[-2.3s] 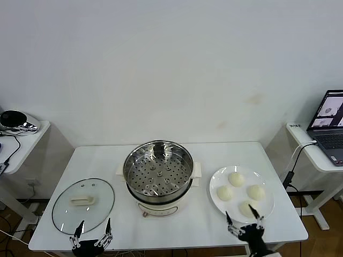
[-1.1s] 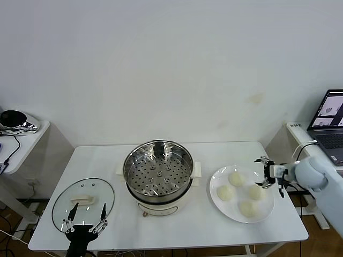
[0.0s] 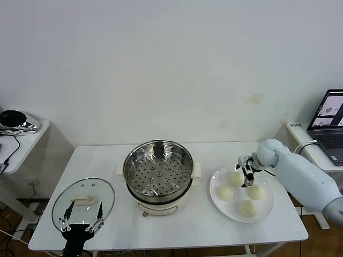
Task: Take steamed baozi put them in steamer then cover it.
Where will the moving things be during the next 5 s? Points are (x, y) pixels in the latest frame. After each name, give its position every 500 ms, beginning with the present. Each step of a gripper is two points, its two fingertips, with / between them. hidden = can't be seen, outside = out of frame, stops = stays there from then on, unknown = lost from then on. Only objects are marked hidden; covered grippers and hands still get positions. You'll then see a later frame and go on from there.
white steamed baozi: (236, 179) (236, 179) (235, 171) (220, 149) (185, 137) (160, 151) (157, 157) stops
right gripper: (241, 187)/(236, 169) (240, 186)/(235, 172) (238, 177)/(234, 164) (224, 155)/(218, 142) (191, 143)/(182, 130) (169, 155)/(154, 146) (167, 157)/(149, 151) (175, 157)/(152, 148) (194, 156)/(176, 140) (228, 172)/(215, 151) (242, 190)/(233, 169)

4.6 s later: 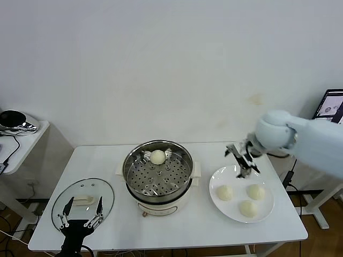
white steamed baozi: (225, 193) (225, 193) (225, 193) (225, 193) (225, 192) (229, 179) (208, 153) (169, 152) (145, 162) (140, 169) (139, 171)
left gripper: (73, 197)/(102, 196) (70, 197)/(99, 196) (69, 197)/(98, 196) (69, 197)/(97, 196) (68, 197)/(97, 196) (71, 195)/(100, 194) (73, 192)/(101, 192) (70, 192)/(98, 191) stops
right gripper: (237, 177)/(225, 156) (243, 193)/(235, 172) (238, 195)/(231, 177) (233, 197)/(227, 182) (229, 198)/(225, 185) (233, 184)/(229, 172) (212, 160)/(210, 146) (172, 159)/(169, 144) (149, 168)/(143, 155) (146, 172)/(136, 159) (157, 168)/(145, 152)

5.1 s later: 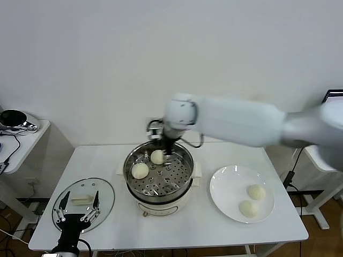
white steamed baozi: (248, 209) (248, 209) (248, 209) (248, 209) (248, 209) (248, 203) (231, 175) (202, 148) (167, 164) (158, 180) (157, 186)
left gripper: (70, 191)/(98, 190) (73, 192)/(102, 192) (74, 195)/(103, 195) (72, 196)/(101, 196) (71, 196)/(99, 196) (70, 195)/(99, 195) (70, 194)/(98, 193) (69, 193)/(97, 192) (66, 194)/(95, 193) stops
right gripper: (166, 165)/(156, 147) (222, 175)/(213, 153) (251, 197)/(241, 175) (256, 213)/(246, 192) (254, 217)/(246, 199) (251, 210)/(245, 195) (234, 183)/(229, 168) (206, 154)/(200, 140) (175, 168)/(161, 157) (167, 181)/(150, 174) (170, 183)/(147, 176)

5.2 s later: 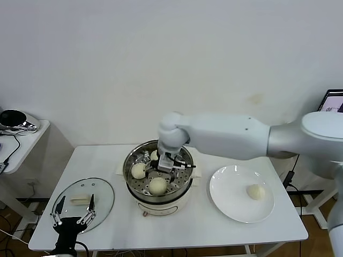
white steamed baozi: (256, 192) (256, 192) (256, 192) (256, 192) (256, 192) (256, 192) (240, 179) (213, 158) (188, 150) (172, 159) (173, 167)
right gripper: (171, 182)/(146, 174) (196, 167)/(179, 146) (241, 177)/(231, 156) (261, 191)/(254, 171) (263, 199)/(257, 180) (260, 199)/(256, 183) (242, 186)/(239, 171) (215, 166)/(213, 150) (191, 157)/(188, 142) (175, 166)/(170, 152) (177, 172)/(170, 158)

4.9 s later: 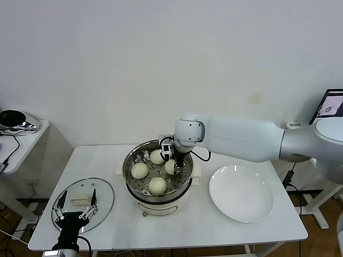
glass lid with cream handle: (83, 206) (83, 206) (83, 206) (83, 206) (83, 206) (83, 206) (83, 206) (83, 206) (82, 206) (78, 205) (66, 195)
left gripper: (67, 190)/(95, 188) (66, 189)/(95, 188) (64, 192)/(92, 191) (58, 198)/(86, 199) (57, 199)/(78, 205) (60, 197)/(69, 210) (66, 192)/(72, 206) (72, 187)/(76, 202) (77, 183)/(79, 199) (76, 186)/(75, 198) (62, 175)/(61, 187)
right gripper: (176, 173)/(169, 160) (179, 168)/(174, 152) (186, 160)/(186, 143) (197, 148)/(212, 133) (235, 157)/(259, 150) (290, 182)/(320, 185) (295, 187)/(325, 191) (300, 192)/(331, 197) (303, 196)/(334, 202) (299, 196)/(331, 201) (290, 195)/(321, 197)

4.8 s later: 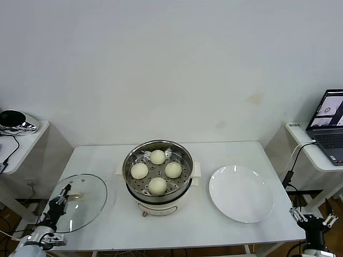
glass lid with cream handle: (73, 203) (55, 184) (98, 168) (130, 166) (153, 166) (157, 166) stops
left gripper: (70, 184)/(68, 195) (49, 162)/(49, 175) (94, 143)/(92, 158) (126, 142)/(125, 155) (149, 143)/(149, 155) (154, 144)/(154, 156) (155, 146)/(155, 158) (155, 145)/(155, 159) (150, 146)/(153, 163) (124, 163)/(140, 177) (90, 201)/(115, 206)
right gripper: (295, 197)/(326, 198) (283, 194)/(312, 196) (271, 194)/(300, 195) (262, 194)/(290, 196) (258, 195)/(285, 196) (259, 196)/(285, 197) (258, 196)/(285, 198) (258, 197)/(284, 198) (256, 197)/(283, 198) (251, 197)/(277, 198) (234, 206)/(259, 202)

